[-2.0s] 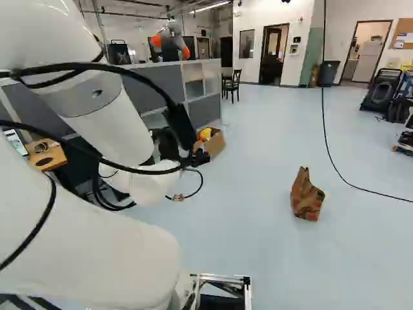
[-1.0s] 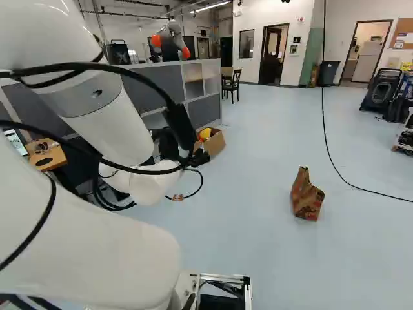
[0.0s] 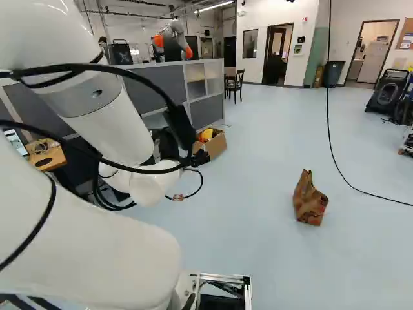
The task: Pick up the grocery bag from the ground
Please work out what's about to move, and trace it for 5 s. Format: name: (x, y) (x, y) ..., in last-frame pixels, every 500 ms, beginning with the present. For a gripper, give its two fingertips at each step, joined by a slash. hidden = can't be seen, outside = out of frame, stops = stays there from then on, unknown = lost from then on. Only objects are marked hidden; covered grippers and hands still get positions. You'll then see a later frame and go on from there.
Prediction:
brown paper grocery bag: (309, 201) (305, 205) (302, 214) (288, 216) (267, 215) (247, 217) (227, 219) (214, 221) stops
robot's right gripper: (178, 153)/(207, 154) (178, 153)/(207, 154) (178, 153)/(207, 154) (178, 153)/(207, 154) (178, 153)/(207, 154) (178, 153)/(207, 154) (178, 153)/(207, 154) (180, 151)/(208, 151) (184, 146)/(211, 146) (187, 143)/(213, 143) (190, 148)/(214, 148)

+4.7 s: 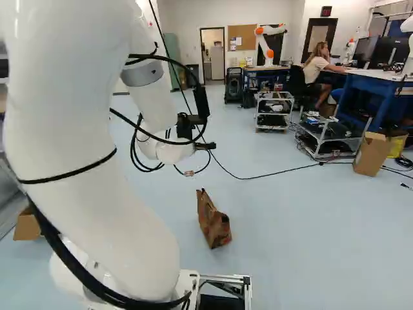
robot's right gripper: (188, 145)/(213, 145) (190, 150)/(214, 150) (191, 156)/(214, 157) (192, 167)/(214, 168) (194, 173)/(216, 174) (196, 176)/(217, 178) (197, 181)/(218, 182) (197, 185)/(218, 187) (198, 190)/(218, 191) (198, 196)/(218, 192) (199, 201)/(218, 195)

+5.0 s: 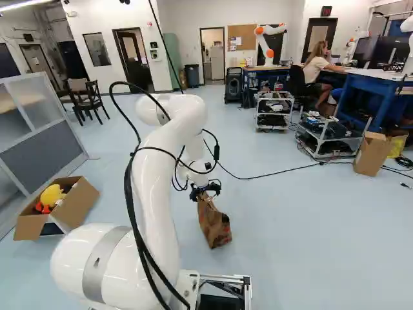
brown paper grocery bag: (213, 222) (213, 222) (213, 222) (213, 222) (213, 222) (213, 222) (212, 223) (210, 222) (210, 218) (210, 215) (209, 212)
robot's right gripper: (199, 201)/(218, 195) (199, 205)/(218, 199) (200, 208)/(218, 203) (200, 212)/(218, 206) (201, 215)/(219, 210) (204, 215)/(216, 211) (210, 214)/(210, 214) (210, 212)/(210, 211) (209, 208)/(210, 208) (209, 205)/(210, 204) (209, 201)/(209, 201)

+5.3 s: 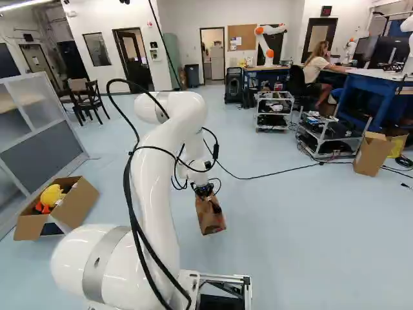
brown paper grocery bag: (209, 211) (208, 208) (207, 207) (205, 205) (203, 204) (201, 202) (199, 200) (199, 200) (198, 194) (197, 183) (195, 170)
robot's right gripper: (209, 199)/(209, 198) (208, 196)/(208, 196) (206, 194)/(207, 194) (204, 192)/(205, 192) (202, 190)/(203, 190) (200, 188)/(201, 188) (198, 187)/(199, 187) (197, 188)/(198, 187) (197, 184)/(198, 184) (197, 177)/(198, 177) (196, 166)/(197, 166)

